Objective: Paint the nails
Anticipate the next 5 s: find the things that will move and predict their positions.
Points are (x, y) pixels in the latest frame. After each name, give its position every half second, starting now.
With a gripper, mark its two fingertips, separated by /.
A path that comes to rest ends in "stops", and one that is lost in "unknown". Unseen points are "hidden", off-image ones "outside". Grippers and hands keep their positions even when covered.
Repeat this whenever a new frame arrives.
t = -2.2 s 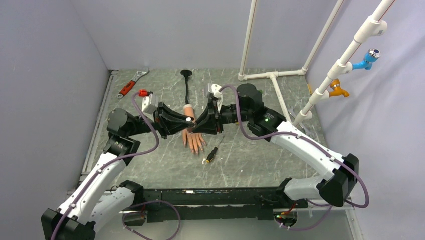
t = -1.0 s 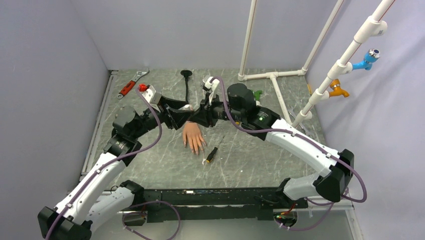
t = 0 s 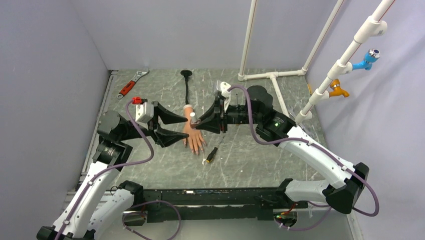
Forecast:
nail polish bottle with white cap: (194, 122) (193, 134) (192, 134) (191, 135) (190, 130) (188, 122) (187, 121) (187, 121) (187, 127) (188, 134) (188, 136)
robot's left gripper: (187, 119)/(189, 134) (188, 121)/(188, 135) (190, 123)/(189, 133) (192, 129)/(191, 137) (192, 127)/(192, 127) (190, 115)/(190, 115) (189, 115)/(190, 117) (189, 114)/(192, 128) (187, 116)/(188, 130) (189, 124)/(188, 135) (191, 128)/(190, 135)
robot's right gripper: (196, 125)/(196, 121) (195, 137)/(194, 132) (194, 139)/(193, 134) (193, 139)/(192, 134) (192, 134)/(192, 129) (188, 124)/(189, 120) (188, 125)/(189, 120) (188, 125)/(189, 120) (187, 130)/(188, 125) (189, 139)/(189, 134) (190, 140)/(189, 135)

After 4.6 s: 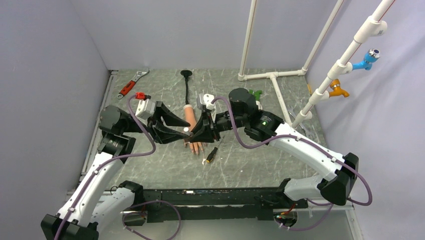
nail polish bottle with white cap: (188, 136) (188, 136) (188, 126) (186, 118) (186, 116) (189, 116) (194, 121) (198, 121) (197, 127) (195, 131) (191, 133)
robot's left gripper: (189, 125)/(188, 135) (191, 131)/(191, 133) (191, 122)/(191, 123) (188, 113)/(188, 113) (182, 106)/(189, 119) (180, 111)/(186, 128) (177, 111)/(184, 129) (178, 112)/(185, 130) (184, 120)/(186, 137) (189, 123)/(188, 135) (189, 125)/(189, 136)
robot's right gripper: (189, 140)/(189, 135) (190, 140)/(189, 135) (189, 131)/(190, 126) (186, 122)/(188, 118) (186, 124)/(188, 120) (190, 120)/(192, 116) (194, 126)/(195, 122) (198, 125)/(198, 121) (200, 133)/(200, 128) (197, 135)/(196, 131) (193, 138)/(193, 133)

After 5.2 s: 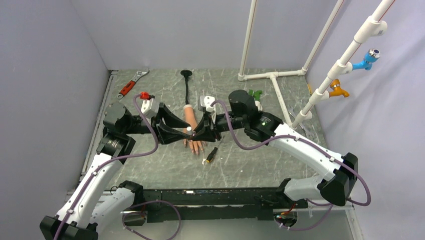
nail polish bottle with white cap: (190, 135) (189, 137) (188, 128) (186, 127) (186, 124) (190, 130) (191, 139) (191, 140) (191, 140) (191, 137) (189, 124)
robot's left gripper: (190, 126)/(189, 135) (192, 131)/(192, 135) (191, 124)/(191, 125) (188, 117)/(189, 119) (181, 110)/(189, 127) (183, 118)/(188, 138) (187, 126)/(187, 143) (191, 131)/(189, 142) (192, 136)/(192, 139) (192, 133)/(192, 133) (189, 117)/(189, 117)
robot's right gripper: (192, 138)/(192, 133) (191, 140)/(191, 135) (189, 131)/(191, 127) (187, 126)/(188, 121) (187, 129)/(189, 124) (192, 132)/(193, 127) (194, 143)/(194, 138) (194, 145)/(193, 140) (193, 146)/(192, 141) (193, 141)/(193, 136) (189, 126)/(191, 122)

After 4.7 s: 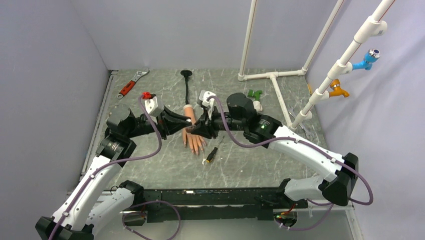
nail polish bottle with white cap: (189, 127) (189, 121) (189, 119) (189, 135) (187, 136) (186, 137) (185, 133) (184, 125) (184, 122) (186, 131) (188, 139)
robot's left gripper: (191, 121)/(191, 122) (188, 115)/(189, 118) (182, 111)/(189, 132) (184, 120)/(187, 139) (186, 127)/(186, 141) (187, 130)/(186, 135) (186, 128)/(187, 131) (183, 117)/(184, 119) (181, 111)/(187, 126) (180, 117)/(185, 135) (185, 125)/(185, 143)
robot's right gripper: (191, 130)/(193, 126) (189, 125)/(191, 121) (191, 121)/(193, 117) (192, 139)/(193, 134) (190, 141)/(190, 136) (188, 141)/(188, 136) (187, 138)/(187, 134) (185, 127)/(186, 123) (185, 125)/(186, 121) (190, 135)/(191, 131) (191, 143)/(191, 138)

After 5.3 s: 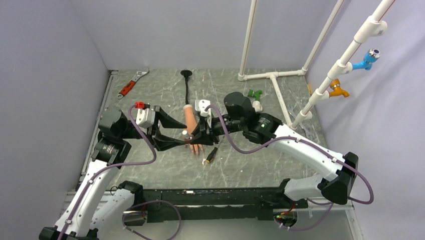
nail polish bottle with white cap: (187, 139) (185, 137) (183, 127) (182, 119) (184, 118) (186, 124) (186, 131) (186, 135) (186, 135) (185, 130) (185, 123)
robot's left gripper: (186, 127)/(186, 142) (187, 131)/(187, 134) (185, 121)/(185, 124) (182, 113)/(183, 115) (177, 109)/(187, 124) (179, 112)/(187, 127) (184, 121)/(187, 138) (188, 128)/(187, 142) (188, 132)/(188, 136) (187, 127)/(188, 128) (186, 119)/(187, 119)
robot's right gripper: (190, 142)/(190, 137) (188, 141)/(188, 135) (186, 131)/(187, 126) (184, 123)/(186, 118) (185, 121)/(187, 116) (189, 127)/(191, 122) (190, 137)/(190, 132) (189, 138)/(189, 133) (189, 140)/(188, 135) (187, 134)/(188, 129) (186, 125)/(188, 121)

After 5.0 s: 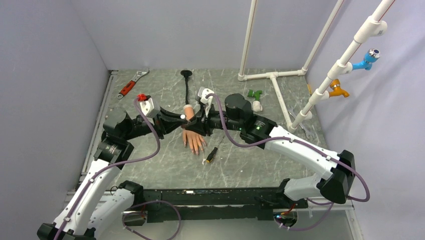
nail polish bottle with white cap: (185, 123) (185, 122) (187, 117) (196, 119) (199, 131) (200, 143) (198, 146) (198, 148) (198, 148) (198, 147) (198, 145)
robot's left gripper: (186, 119)/(186, 119) (186, 116)/(188, 120) (183, 115)/(190, 131) (182, 116)/(188, 133) (185, 122)/(188, 139) (192, 133)/(192, 147) (194, 135)/(194, 147) (196, 139)/(196, 147) (197, 142)/(197, 148) (198, 144)/(197, 147) (198, 140)/(198, 142)
robot's right gripper: (186, 126)/(188, 121) (186, 125)/(188, 121) (188, 121)/(191, 117) (197, 122)/(199, 118) (201, 138)/(203, 134) (203, 147)/(204, 142) (201, 150)/(201, 145) (201, 151)/(201, 146) (200, 152)/(201, 147) (201, 152)/(201, 148) (200, 146)/(201, 142)

